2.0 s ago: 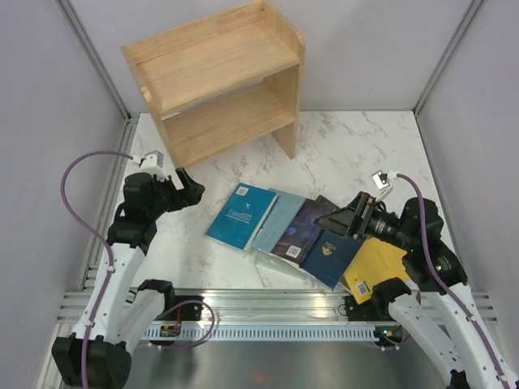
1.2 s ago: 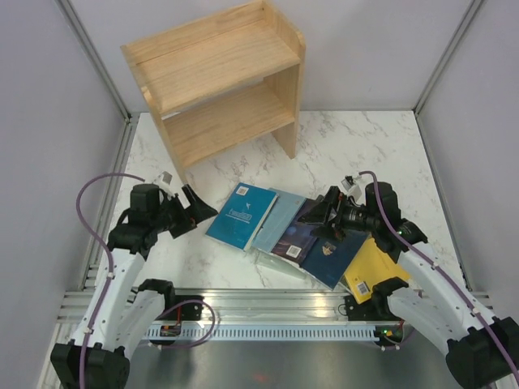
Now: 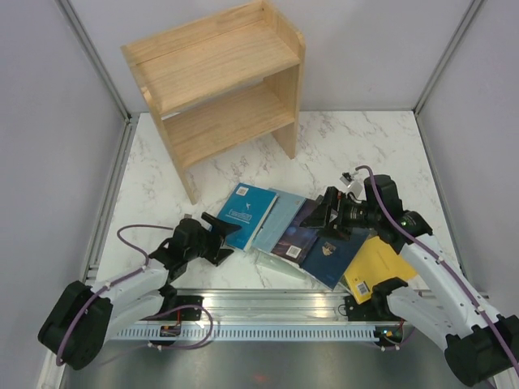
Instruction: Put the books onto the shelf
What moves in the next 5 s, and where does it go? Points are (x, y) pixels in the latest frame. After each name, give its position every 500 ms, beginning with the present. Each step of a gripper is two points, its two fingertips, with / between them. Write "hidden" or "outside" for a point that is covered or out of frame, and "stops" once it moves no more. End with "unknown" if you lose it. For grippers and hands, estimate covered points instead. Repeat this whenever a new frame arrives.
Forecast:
teal book: (242, 216) (246, 204) (234, 203) (251, 213) (267, 219) (269, 215) (272, 207) (285, 194) (287, 171) (282, 125) (274, 69)
robot's left gripper: (232, 250)/(239, 228) (240, 226)/(241, 220) (229, 219)/(232, 214) (233, 226)/(238, 222) (240, 228)/(243, 226) (240, 225)/(243, 223) (244, 214)/(247, 213) (254, 200)/(256, 198) (241, 187)/(255, 179) (201, 203)/(217, 198) (197, 211)/(215, 204)
robot's right gripper: (301, 224)/(316, 233) (303, 229)/(319, 237) (299, 218)/(315, 228) (284, 178)/(298, 189) (288, 180)/(300, 191) (293, 184)/(300, 196) (304, 190)/(299, 204) (308, 192)/(305, 196) (305, 176)/(304, 180) (323, 105)/(322, 111) (312, 62)/(311, 69)

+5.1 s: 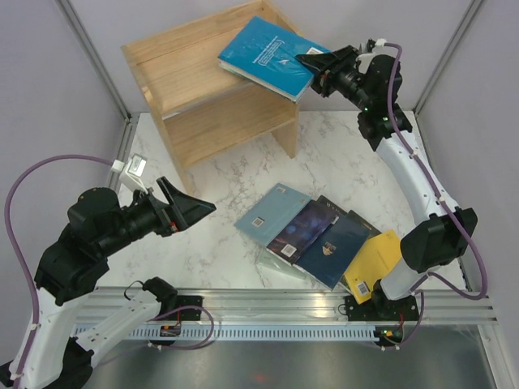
teal book: (272, 58) (263, 65) (262, 58) (260, 56) (260, 56) (260, 56) (254, 54) (263, 59) (263, 59) (252, 51) (250, 49)
robot's left gripper: (197, 211)/(215, 204) (196, 214)/(215, 208) (194, 217)/(213, 211) (193, 221)/(212, 214) (191, 222)/(210, 216) (187, 226)/(205, 221) (185, 231)/(203, 225) (182, 239)/(201, 234) (180, 241)/(201, 239) (166, 245)/(186, 245) (166, 244)/(188, 246)
robot's right gripper: (298, 57)/(298, 64) (290, 64)/(290, 72) (284, 55)/(285, 64) (278, 61)/(284, 85) (284, 60)/(291, 83) (282, 72)/(283, 77) (276, 66)/(277, 72) (296, 76)/(297, 83) (286, 76)/(287, 83) (265, 69)/(266, 75) (260, 67)/(270, 96)

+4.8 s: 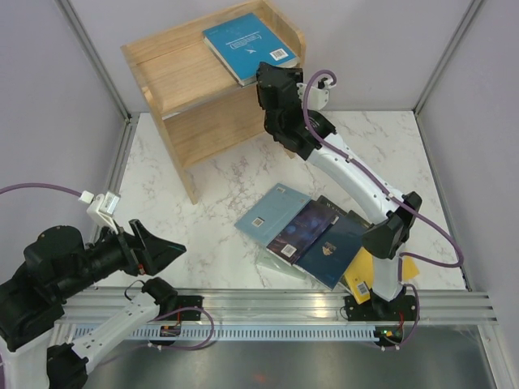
light blue book: (272, 215) (272, 215) (271, 214) (271, 213) (272, 213) (272, 208) (269, 205) (264, 203) (261, 201) (271, 203) (273, 201)
dark purple galaxy book: (298, 230) (298, 230) (298, 230) (298, 230) (297, 230) (294, 228) (284, 229) (271, 231) (259, 233) stops
robot's left gripper: (164, 244)/(185, 245) (170, 245)/(194, 248) (208, 242)/(231, 243) (227, 245)/(243, 231) (238, 245)/(248, 225) (260, 231)/(266, 211) (257, 202)/(258, 200) (225, 208)/(226, 206) (239, 204)/(240, 203) (247, 204)/(247, 203) (248, 205)/(248, 204)
robot's right gripper: (264, 64)/(265, 77) (284, 90)/(298, 117) (282, 210)/(302, 226) (287, 206)/(307, 223) (306, 212)/(328, 228) (314, 215)/(337, 230) (316, 212)/(340, 226) (294, 190)/(315, 201) (285, 198)/(301, 210) (287, 200)/(294, 207) (294, 206)/(295, 206)

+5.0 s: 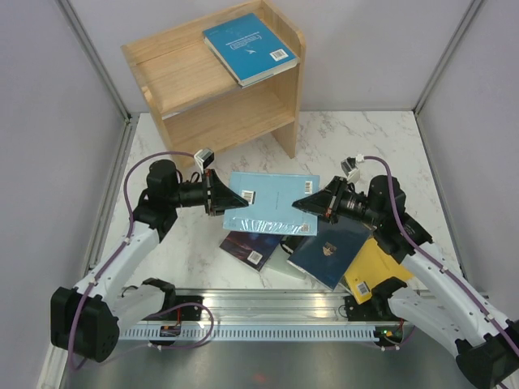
light blue book: (272, 203) (285, 162) (293, 108) (291, 61) (277, 57) (264, 53) (264, 53) (263, 52) (258, 49) (251, 45) (251, 45)
robot's left gripper: (248, 205)/(248, 204) (237, 205)/(248, 193) (210, 212)/(227, 200) (208, 216)/(226, 203) (206, 215)/(225, 204) (206, 215)/(226, 204) (207, 214)/(227, 204) (207, 214)/(227, 204) (207, 214)/(227, 204) (207, 213)/(228, 204) (210, 220)/(230, 210)
robot's right gripper: (294, 206)/(294, 206) (299, 191)/(300, 192) (322, 110)/(323, 111) (310, 72)/(310, 74) (280, 69)/(280, 72) (273, 49)/(275, 68) (293, 60)/(298, 91) (293, 72)/(295, 82) (283, 65)/(283, 69) (277, 57)/(278, 63) (304, 83)/(314, 110)

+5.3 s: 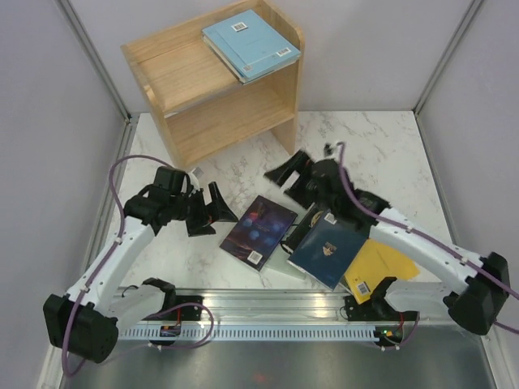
dark purple galaxy book: (259, 233) (259, 233) (259, 233) (263, 234) (280, 219) (253, 194) (247, 191) (244, 188) (242, 180) (240, 176) (239, 175)
wooden shelf: (221, 92) (220, 84) (219, 79) stops
robot's left gripper: (216, 231)/(236, 219) (222, 223)/(243, 212) (230, 229)/(249, 219) (237, 238)/(254, 227) (236, 238)/(252, 227) (229, 215)/(241, 204) (233, 197)/(236, 189) (236, 188)/(236, 185) (234, 178)/(235, 174) stops
robot's right gripper: (267, 173)/(285, 189) (258, 239)/(278, 252) (256, 240)/(274, 255) (251, 237)/(267, 252) (286, 230)/(288, 231) (268, 201)/(270, 203) (259, 201)/(261, 203) (264, 183)/(272, 199) (281, 214)/(285, 233) (258, 198)/(262, 217) (249, 190)/(250, 205)

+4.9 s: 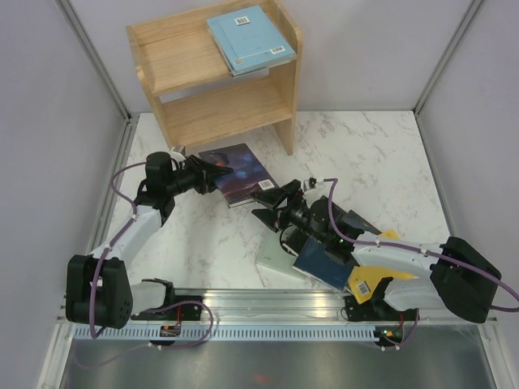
dark purple galaxy book: (239, 175) (239, 177) (240, 179) (240, 180) (258, 176) (280, 171) (300, 138) (291, 70) (257, 38) (261, 21) (256, 23)
robot's left gripper: (232, 174)/(232, 170) (233, 177)/(234, 173) (233, 180)/(234, 175) (233, 178)/(234, 174) (233, 179)/(234, 175) (233, 179)/(234, 170) (233, 191)/(238, 170) (231, 203)/(239, 184) (227, 206)/(237, 187) (225, 204)/(235, 184) (224, 202)/(234, 184)
robot's right gripper: (251, 194)/(253, 210) (248, 188)/(248, 202) (251, 191)/(252, 205) (251, 202)/(255, 216) (243, 197)/(246, 210) (245, 190)/(245, 194) (297, 176)/(300, 180) (288, 80)/(290, 84) (256, 53)/(258, 58) (259, 39)/(260, 44) (257, 30)/(257, 44)

